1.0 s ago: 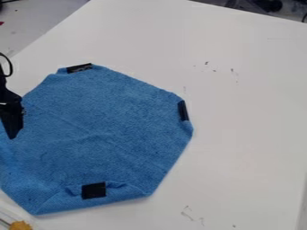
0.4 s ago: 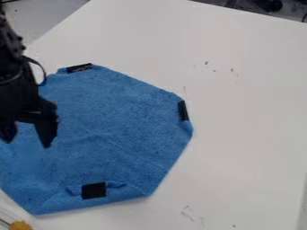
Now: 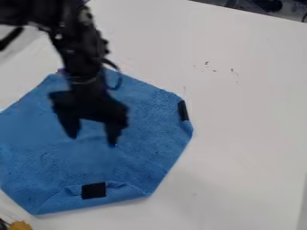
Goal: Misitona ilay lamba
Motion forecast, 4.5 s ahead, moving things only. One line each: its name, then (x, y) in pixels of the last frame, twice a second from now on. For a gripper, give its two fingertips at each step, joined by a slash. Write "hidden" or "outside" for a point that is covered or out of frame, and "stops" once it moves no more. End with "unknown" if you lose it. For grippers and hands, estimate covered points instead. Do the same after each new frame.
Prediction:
blue cloth with black tape: (86, 137) (86, 137) (86, 137) (85, 137) (83, 136) (72, 138) (60, 139) (58, 141) (48, 145) (43, 146)
black robot gripper: (73, 139)/(112, 146) (112, 122)/(147, 131) (151, 106)/(183, 116) (169, 104)/(190, 111) (173, 111)/(178, 113) (123, 98)/(128, 99) (73, 85)/(78, 86) (53, 117)/(58, 116) (30, 130)/(39, 129) (5, 132)/(20, 128)

